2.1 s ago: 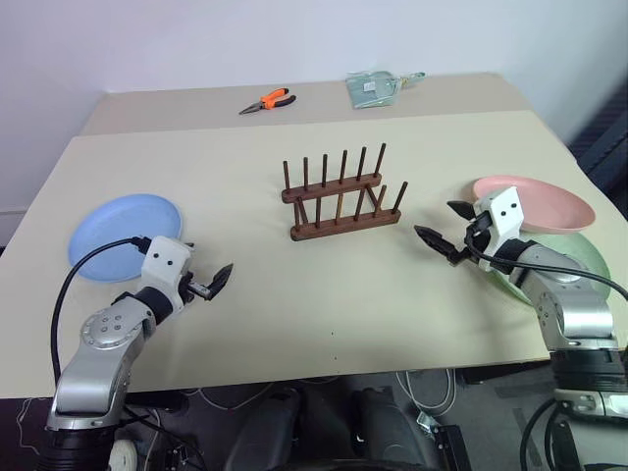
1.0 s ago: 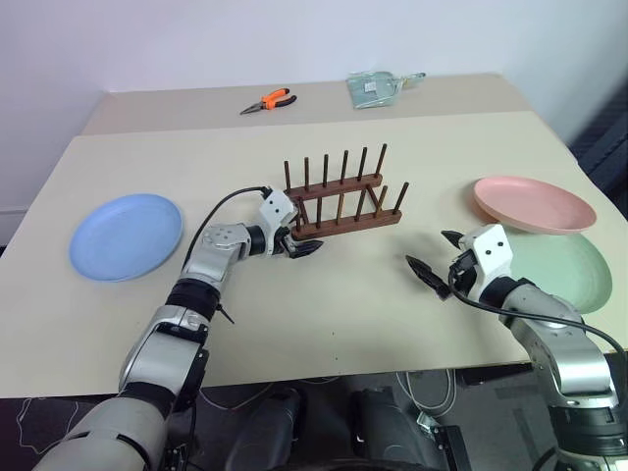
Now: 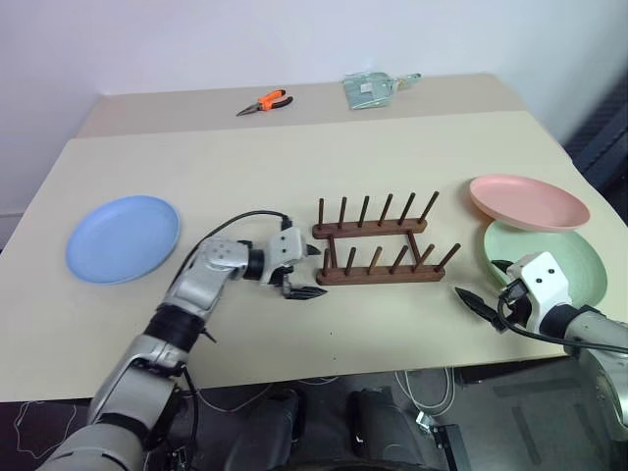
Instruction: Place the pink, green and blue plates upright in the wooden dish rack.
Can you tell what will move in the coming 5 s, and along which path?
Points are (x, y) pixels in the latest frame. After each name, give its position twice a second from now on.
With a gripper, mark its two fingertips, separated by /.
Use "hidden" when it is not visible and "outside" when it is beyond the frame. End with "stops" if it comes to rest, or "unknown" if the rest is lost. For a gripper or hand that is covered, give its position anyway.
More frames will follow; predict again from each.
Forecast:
wooden dish rack: (382, 244) (378, 247) (373, 247) (373, 247) (371, 243) (361, 221) (357, 206) stops
pink plate: (534, 204) (521, 189) (510, 183) (508, 180) stops
green plate: (546, 264) (492, 256) (485, 246) (491, 248) (491, 248) (491, 248) (494, 247) (493, 247) (492, 247) (491, 246) (490, 237)
left gripper: (328, 291)/(321, 252) (336, 306)/(330, 292) (348, 297)/(343, 285) (348, 297)/(342, 285) (346, 293)/(341, 280) (339, 271)/(331, 259) (326, 252)/(318, 242) (328, 258)/(320, 248) (330, 264)/(322, 254) stops
right gripper: (454, 287)/(491, 261) (442, 280)/(447, 276) (443, 276)/(452, 267) (456, 283)/(477, 259) (414, 288)/(417, 284) (394, 254)/(399, 250) (391, 240)/(398, 235) (421, 222)/(431, 213) (451, 203)/(464, 190) (468, 193)/(483, 177) (469, 197)/(482, 182)

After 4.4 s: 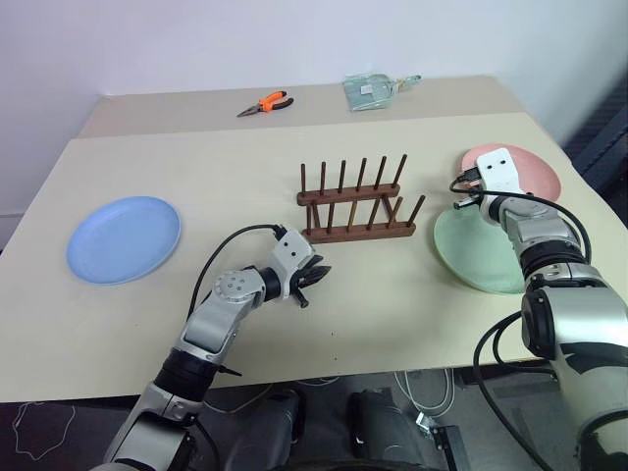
pink plate: (511, 177) (511, 177) (511, 177) (520, 181) (531, 175) (488, 116) (416, 104) (409, 124) (411, 137) (415, 154) (418, 167)
green plate: (492, 247) (490, 239) (488, 230) (481, 235) (472, 248) (473, 248) (475, 249) stops
right gripper: (468, 192)/(483, 177) (469, 196)/(482, 181) (470, 201)/(482, 185) (478, 196)/(484, 185) (480, 180)/(485, 174) (463, 144)/(468, 139) (433, 109)/(441, 103) (428, 116)/(434, 113) (447, 131)/(460, 128) (482, 155)/(505, 152) (477, 226)/(510, 209)

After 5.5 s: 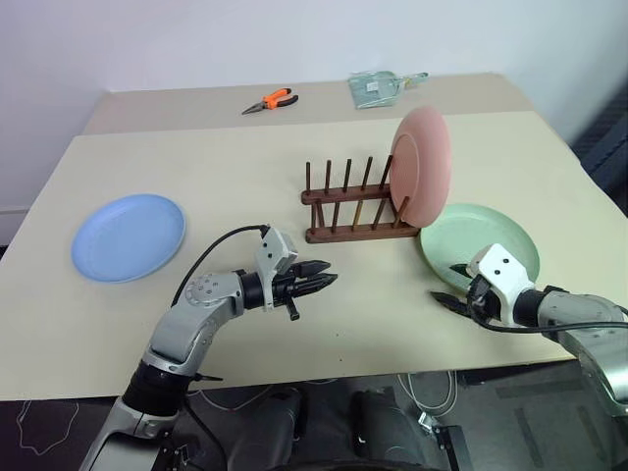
green plate: (478, 250) (494, 225) (512, 41) (377, 109) (371, 141) (370, 170) stops
blue plate: (126, 237) (126, 237) (126, 237) (126, 237) (126, 237) (126, 237) (126, 237) (126, 237) (172, 169) (256, 89) (273, 102)
left gripper: (338, 276)/(331, 264) (336, 275)/(329, 263) (312, 255)/(304, 245) (311, 264)/(303, 254) (306, 261)/(298, 252) (305, 261)/(297, 252) (201, 260)/(184, 251) (97, 259)/(70, 250) (119, 186)/(104, 179) (193, 85)/(189, 80) (218, 90)/(216, 84)
right gripper: (430, 292)/(449, 267) (458, 246)/(465, 241) (503, 33)/(543, 30) (389, 91)/(396, 89) (371, 121)/(378, 120) (364, 131)/(389, 119) (326, 160)/(348, 124) (288, 188)/(307, 129) (279, 204)/(295, 140) (274, 205)/(277, 144) (281, 181)/(277, 171)

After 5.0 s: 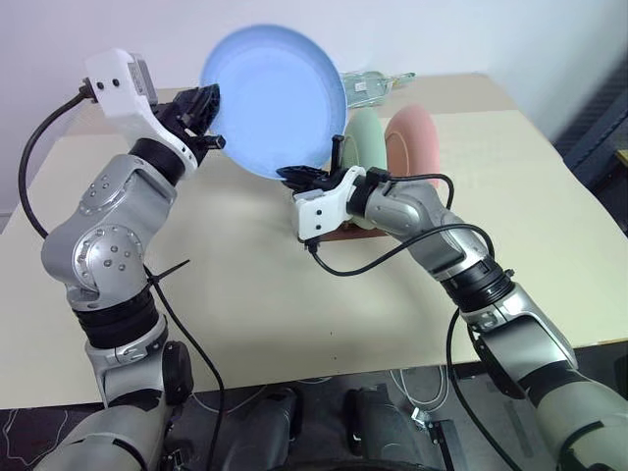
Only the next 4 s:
pink plate: (412, 166) (412, 166) (412, 166) (412, 166) (414, 166) (417, 167) (418, 167) (418, 167) (425, 168)
green plate: (365, 169) (365, 169) (366, 169) (371, 169) (382, 170) (389, 171) (390, 171) (378, 170) (377, 171)
blue plate: (273, 102) (296, 41) (299, 105) (317, 158) (319, 169) (320, 173) (321, 173) (323, 173) (329, 173)
left gripper: (218, 90)/(216, 84) (92, 135)/(49, 140) (236, 233)/(208, 224) (261, 249)/(236, 236) (267, 250)/(241, 237) (306, 260)/(283, 241) (332, 267)/(311, 244) (327, 274)/(306, 251) (321, 274)/(301, 251)
right gripper: (281, 181)/(277, 171) (280, 116)/(289, 110) (295, 117)/(321, 115) (310, 143)/(327, 139) (304, 142)/(337, 116) (393, 198)/(404, 186) (417, 223)/(421, 218) (395, 196)/(398, 190) (430, 233)/(433, 228)

